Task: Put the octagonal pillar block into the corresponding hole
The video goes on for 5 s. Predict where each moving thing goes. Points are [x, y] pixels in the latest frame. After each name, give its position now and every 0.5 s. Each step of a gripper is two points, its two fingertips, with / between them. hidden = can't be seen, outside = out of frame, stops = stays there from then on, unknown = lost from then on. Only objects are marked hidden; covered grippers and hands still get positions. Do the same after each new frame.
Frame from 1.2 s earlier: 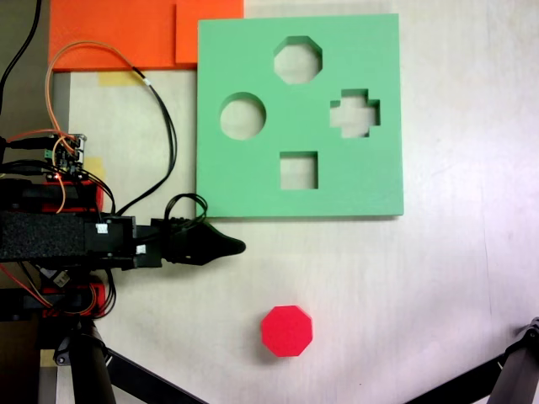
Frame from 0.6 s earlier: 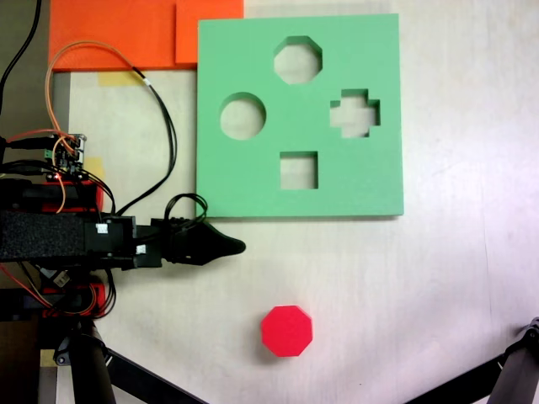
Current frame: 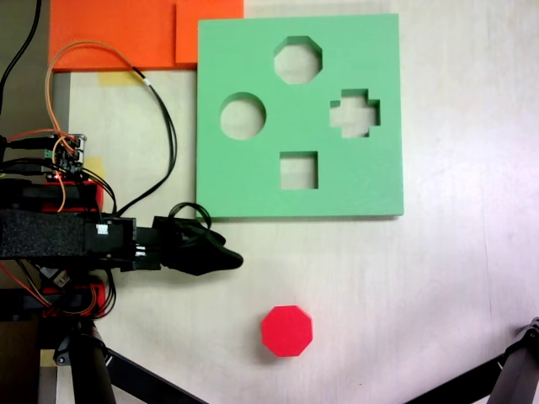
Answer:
red octagonal pillar block: [287, 331] [287, 331] [287, 331] [287, 331] [287, 331] [285, 331] [282, 331] [271, 274] [254, 179] [261, 130] [275, 95]
gripper: [249, 248]/[228, 238] [239, 292]/[227, 256] [246, 323]/[236, 272] [288, 367]/[272, 285] [302, 375]/[285, 297] [302, 367]/[288, 304] [294, 362]/[283, 311] [278, 346]/[270, 295] [262, 196]/[247, 147] [262, 157]/[246, 111] [290, 110]/[271, 65]

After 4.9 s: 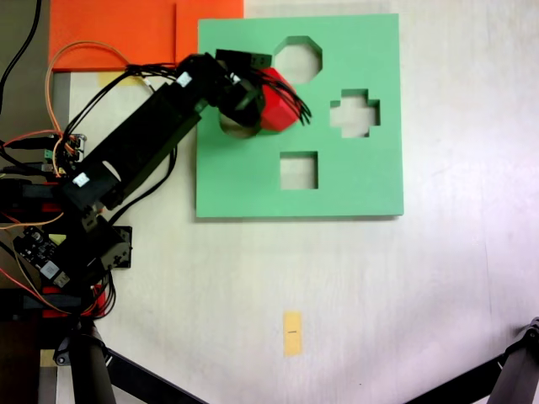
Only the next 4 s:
red octagonal pillar block: [273, 100] [285, 74] [295, 54] stops
gripper: [285, 120]/[267, 75] [307, 82]/[287, 37] [312, 72]/[291, 28] [317, 71]/[293, 31] [333, 84]/[296, 24] [234, 122]/[199, 81] [276, 256]/[251, 240] [256, 247]/[239, 240] [250, 247]/[228, 240]

